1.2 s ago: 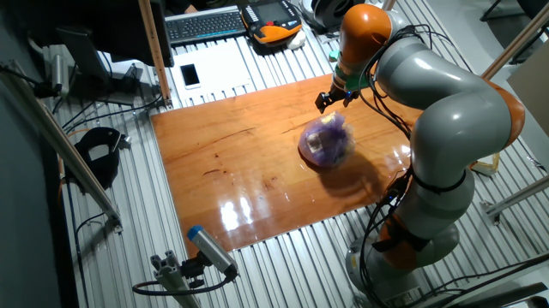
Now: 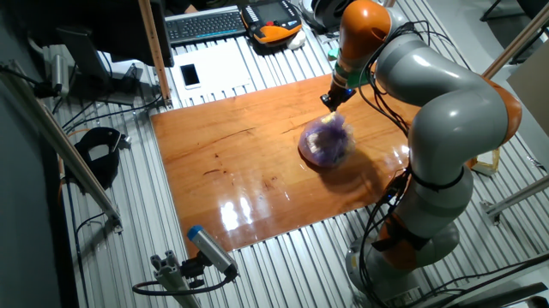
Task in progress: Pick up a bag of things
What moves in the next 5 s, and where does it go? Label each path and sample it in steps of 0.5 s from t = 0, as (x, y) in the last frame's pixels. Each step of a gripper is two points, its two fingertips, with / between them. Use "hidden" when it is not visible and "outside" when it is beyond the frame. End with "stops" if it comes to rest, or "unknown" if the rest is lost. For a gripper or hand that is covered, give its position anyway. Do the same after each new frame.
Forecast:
gripper: (330, 109)/(333, 108) (332, 109)/(332, 109) (332, 110)/(332, 110) (335, 113)/(335, 113) (336, 116)/(336, 116) (336, 119)/(336, 119) (333, 121)/(338, 119) (332, 124)/(343, 121) (334, 127)/(346, 124) stops

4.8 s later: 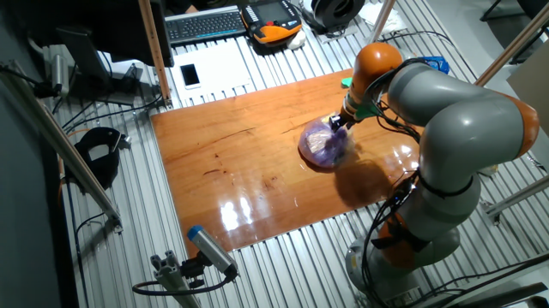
purple plastic bag of things: (326, 141) (326, 141) (326, 141) (326, 141) (325, 140) (321, 137) (317, 133) (312, 129) (312, 128) (317, 128) (317, 128)
gripper: (334, 129)/(346, 127) (333, 131)/(345, 129) (333, 132)/(345, 130) (337, 132)/(340, 131) (335, 130)/(335, 130) (330, 123)/(331, 123) (323, 115)/(323, 115) (316, 113)/(316, 113) (318, 109)/(318, 109) (322, 109)/(323, 109) (323, 110)/(323, 110)

